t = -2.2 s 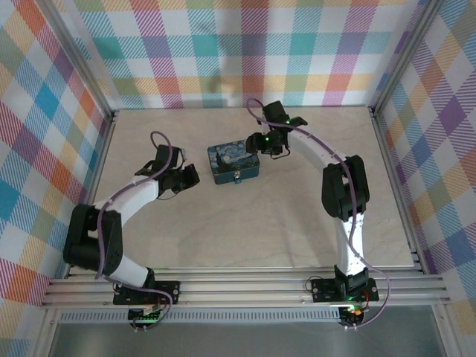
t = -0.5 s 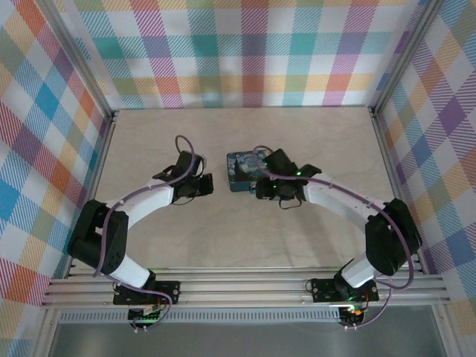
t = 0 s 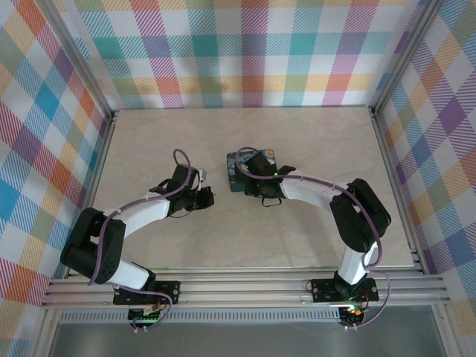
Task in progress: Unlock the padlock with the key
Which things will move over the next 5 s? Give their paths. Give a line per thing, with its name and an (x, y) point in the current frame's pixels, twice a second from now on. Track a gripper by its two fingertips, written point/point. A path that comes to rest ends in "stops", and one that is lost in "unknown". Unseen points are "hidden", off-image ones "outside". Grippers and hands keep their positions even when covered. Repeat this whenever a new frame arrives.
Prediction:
small silver key: (214, 194) (216, 195) (216, 194) (224, 197) (233, 199) (241, 195) (245, 191) (246, 188) stops
robot's left gripper: (212, 199)/(212, 199) (214, 199)/(214, 199) (213, 199)/(213, 199) (218, 206)/(218, 206) (231, 204)/(231, 204) (239, 200)/(239, 200) (244, 194)/(244, 194) (245, 192)/(245, 192) stops
robot's right gripper: (250, 188)/(262, 190) (248, 188)/(260, 189) (250, 186)/(258, 187) (248, 183)/(253, 183) stops

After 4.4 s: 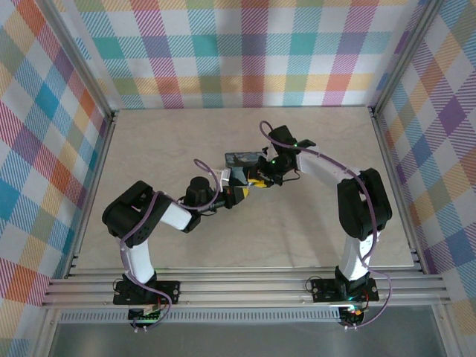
blue painted tin box: (250, 170) (251, 171) (253, 171) (255, 171) (258, 171) (259, 171) (260, 170) stops
robot's right gripper: (249, 181)/(253, 183) (250, 183)/(254, 185) (250, 184)/(254, 186) (253, 183)/(256, 186) (255, 183)/(258, 186) (255, 183)/(259, 186) (255, 183)/(259, 185) (257, 182)/(260, 185) (258, 181)/(261, 184) stops

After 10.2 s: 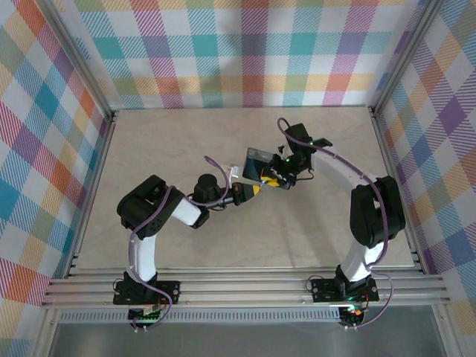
small silver key: (262, 185) (259, 188) (259, 187) (259, 186) (258, 187) (251, 193) (243, 193) (234, 183) (227, 176) stops
robot's left gripper: (257, 187)/(257, 187) (257, 191)/(257, 191) (255, 189)/(255, 189) (256, 189)/(256, 189) (257, 187)/(257, 187) (256, 188)/(256, 188) (237, 198)/(237, 198) (225, 174)/(225, 174) (224, 179)/(224, 179) (222, 178)/(222, 178) (220, 180)/(220, 180)
robot's right gripper: (262, 179)/(266, 182) (260, 182)/(264, 185) (260, 183)/(264, 185) (259, 181)/(263, 184) (260, 180)/(264, 183) (261, 181)/(264, 183) (257, 182)/(262, 185) (260, 194)/(271, 198) (238, 187)/(247, 181) (223, 197)/(229, 187) (219, 188)/(223, 181)

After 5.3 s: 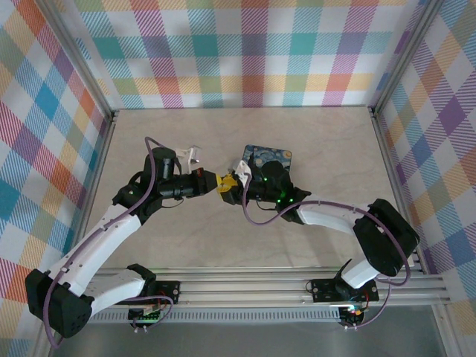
robot's left gripper: (220, 180)/(220, 180) (220, 180)/(220, 180) (218, 180)/(218, 180) (218, 180)/(218, 180) (217, 181)/(217, 181) (202, 187)/(207, 183) (218, 188)/(221, 181) (225, 184)/(227, 178) (227, 182)/(228, 180) (223, 178)/(223, 178) (229, 165)/(229, 165)
robot's right gripper: (217, 190)/(221, 182) (217, 189)/(219, 185) (219, 186)/(219, 186) (217, 190)/(219, 184) (217, 187)/(217, 187) (231, 182)/(231, 181) (231, 182)/(231, 182) (229, 184)/(229, 183) (228, 182)/(228, 182) (232, 187)/(238, 175) (244, 158)/(251, 157)

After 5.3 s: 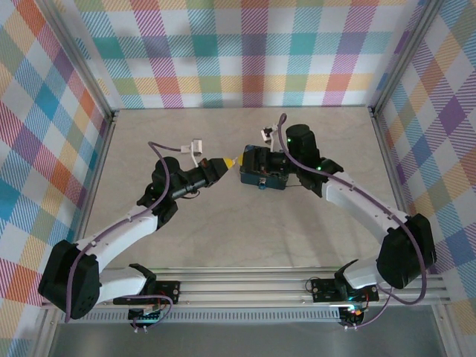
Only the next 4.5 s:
small silver key: (236, 160) (236, 162) (235, 165) (238, 171) (240, 170) (239, 167) (239, 167) (238, 167) (234, 174) (227, 183)
robot's left gripper: (231, 162)/(231, 162) (233, 162)/(233, 162) (232, 165)/(232, 165) (226, 172)/(232, 173) (237, 166)/(238, 166) (238, 164)/(238, 163) (238, 164)/(238, 164) (239, 165)/(239, 165) (231, 175)/(231, 175) (222, 192)/(222, 192)
robot's right gripper: (238, 161)/(243, 162) (235, 158)/(238, 160) (236, 158)/(236, 159) (243, 163)/(243, 163) (240, 161)/(240, 160) (240, 158)/(240, 158) (241, 158)/(241, 158) (241, 157)/(241, 157) (251, 162)/(261, 163) (253, 191)/(266, 192)

